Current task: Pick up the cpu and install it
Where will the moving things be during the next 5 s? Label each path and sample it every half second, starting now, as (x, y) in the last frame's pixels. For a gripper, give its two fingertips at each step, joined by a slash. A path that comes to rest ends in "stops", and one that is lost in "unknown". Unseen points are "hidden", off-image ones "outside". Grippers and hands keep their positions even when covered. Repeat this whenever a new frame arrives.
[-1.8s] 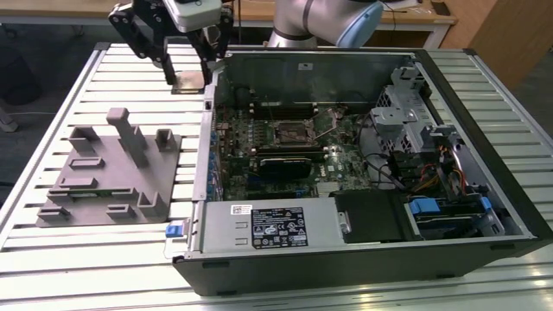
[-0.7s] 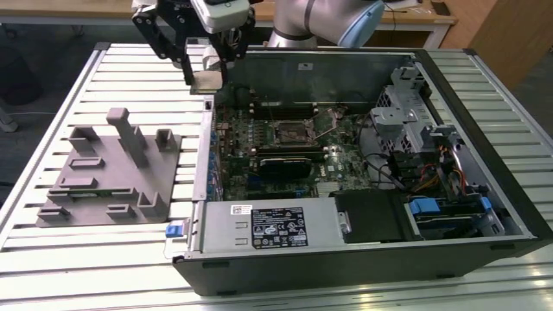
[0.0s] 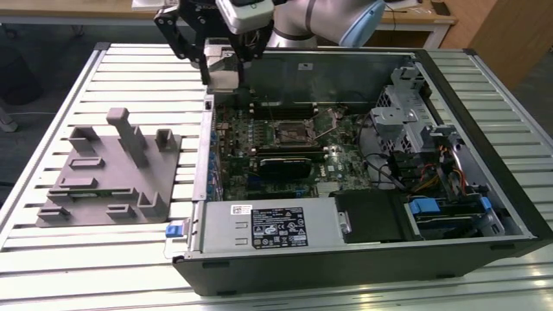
square silver CPU: (223, 80) (234, 79) (245, 78) (256, 77) (265, 76) (275, 74) (284, 72) (293, 71) (300, 70) (304, 69) (308, 69)
gripper: (241, 87)/(212, 87) (250, 85)/(222, 85) (261, 84)/(233, 84) (270, 83)/(243, 83) (280, 82)/(253, 82) (288, 80)/(262, 80) (297, 77)/(272, 77) (306, 75)/(280, 75) (311, 75)/(286, 75) (316, 74)/(291, 74) (319, 74)/(294, 74)

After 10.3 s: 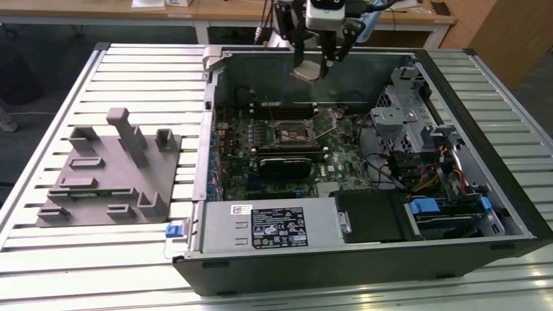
gripper: (320, 80)/(299, 71) (320, 81)/(300, 71) (319, 82)/(300, 71) (319, 83)/(301, 71) (318, 84)/(302, 72) (317, 86)/(303, 72) (316, 87)/(304, 73) (315, 89)/(305, 75) (314, 91)/(306, 76) stops

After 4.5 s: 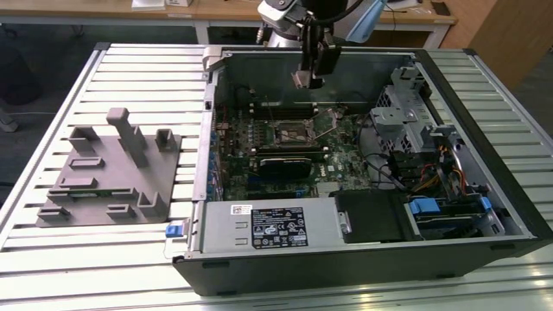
square silver CPU: (307, 79) (307, 80) (307, 81) (307, 82) (307, 83) (307, 86) (307, 89) (306, 92) (305, 95) (305, 99) (305, 102)
gripper: (313, 92)/(306, 77) (312, 93)/(307, 78) (311, 94)/(308, 79) (311, 94)/(308, 79) (310, 96)/(308, 80) (309, 98)/(307, 83) (310, 102)/(306, 86) (309, 105)/(305, 90) (309, 108)/(305, 93) (308, 111)/(304, 96) (307, 114)/(304, 99)

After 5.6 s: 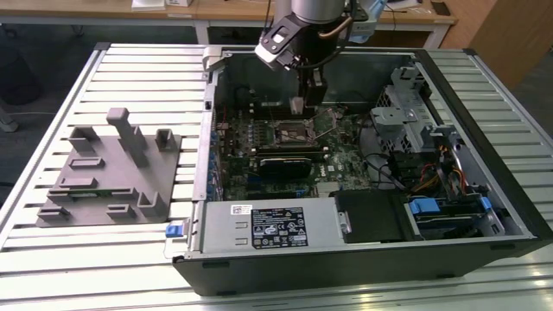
square silver CPU: (304, 105) (303, 108) (301, 111) (300, 114) (299, 116) (298, 117) (298, 118) stops
gripper: (307, 117)/(303, 102) (305, 121)/(302, 106) (303, 123)/(300, 108) (302, 126)/(298, 111) (301, 128)/(298, 113) (301, 130)/(298, 115) (301, 130)/(298, 116) stops

